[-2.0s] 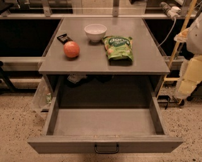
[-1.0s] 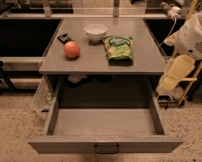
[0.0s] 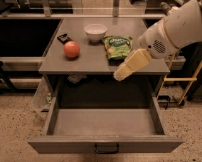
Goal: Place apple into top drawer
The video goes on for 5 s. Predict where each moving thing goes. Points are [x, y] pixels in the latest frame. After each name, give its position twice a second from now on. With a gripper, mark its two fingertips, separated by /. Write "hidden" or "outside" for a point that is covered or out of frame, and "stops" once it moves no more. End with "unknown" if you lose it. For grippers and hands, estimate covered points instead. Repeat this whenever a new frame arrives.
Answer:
red apple: [72, 49] [72, 49] [72, 49] [72, 49] [72, 49] [72, 49] [72, 49] [72, 49] [70, 48] [68, 47] [68, 46]
robot gripper with yellow fingers: [116, 78]/[138, 40] [113, 76]/[136, 41] [98, 70]/[120, 40] [84, 64]/[104, 39] [78, 61]/[98, 39] [71, 60]/[92, 39] [64, 59]/[84, 40] [60, 60]/[79, 41] [58, 58]/[75, 42] [59, 56]/[71, 43] [60, 53]/[67, 44]

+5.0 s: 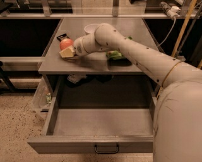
red apple: [68, 46] [70, 46] [73, 46] [81, 52] [89, 63] [93, 70] [95, 72] [95, 71] [95, 71] [98, 82] [101, 94]
robot gripper with yellow fingers: [60, 53]/[67, 44] [62, 53]/[70, 43] [66, 54]/[74, 42] [73, 61]/[81, 47] [81, 74]/[89, 58] [87, 80]/[94, 64] [88, 83]/[95, 66] [88, 82]/[95, 65] [88, 82]/[96, 64] [91, 93]/[98, 76] [95, 105]/[101, 87]

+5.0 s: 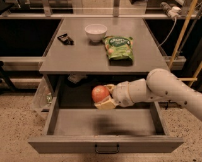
red apple: [101, 94] [103, 101] [104, 105] [104, 107] [105, 109] [106, 110] [107, 112] [113, 112] stops
robot gripper with yellow fingers: [95, 105]/[101, 87] [98, 112]/[103, 94] [100, 115]/[104, 98] [101, 117]/[104, 100] [102, 118]/[105, 102] [103, 121]/[106, 103] [104, 123]/[106, 103] [109, 131]/[111, 95] [111, 130]/[112, 94] [120, 130]/[118, 91] [128, 130]/[124, 88]

